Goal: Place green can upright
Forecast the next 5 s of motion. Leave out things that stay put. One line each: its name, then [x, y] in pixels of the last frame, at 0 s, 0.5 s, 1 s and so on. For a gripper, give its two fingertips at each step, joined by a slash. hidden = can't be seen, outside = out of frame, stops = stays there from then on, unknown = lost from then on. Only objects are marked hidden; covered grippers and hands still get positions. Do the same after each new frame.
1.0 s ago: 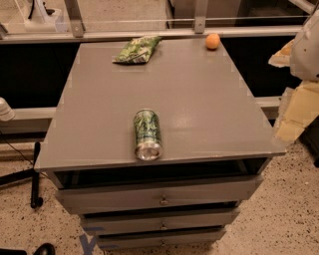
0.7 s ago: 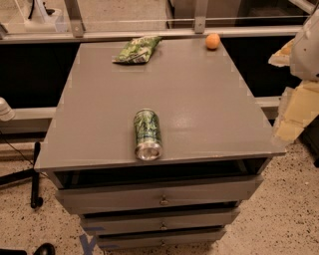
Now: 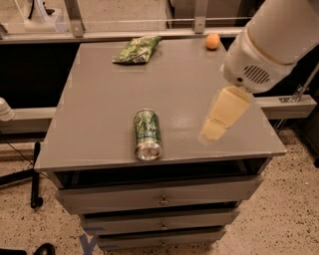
green can: [148, 134] [148, 134] [148, 134] [148, 134] [148, 134] [149, 134] [155, 133] [154, 128] [154, 118] [159, 108] [165, 99]
robot gripper: [204, 141]/[222, 69] [152, 136]/[187, 74] [120, 136]/[167, 82] [118, 138]/[178, 102] [118, 135]/[184, 111] [124, 133]/[182, 115] [139, 133]/[170, 122] [139, 126]/[169, 115] [139, 116]/[168, 105] [143, 105]/[168, 94] [147, 94]/[168, 84]

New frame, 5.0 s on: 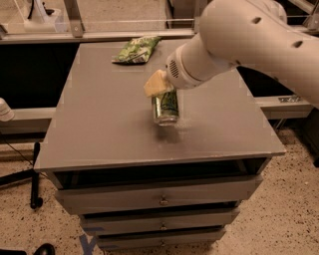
green can: [165, 99] [169, 90] [174, 82] [173, 77] [162, 80] [156, 86] [154, 91] [154, 96] [154, 100] [156, 100] [159, 101]
robot gripper: [147, 94]/[168, 84] [153, 83]/[168, 75] [159, 73]/[168, 66] [160, 67]/[165, 60] [149, 73]/[157, 56] [143, 85]/[153, 61] [141, 93]/[152, 65] [142, 97]/[152, 69] [143, 102]/[152, 74] [145, 108]/[157, 69] [157, 122]/[176, 57]

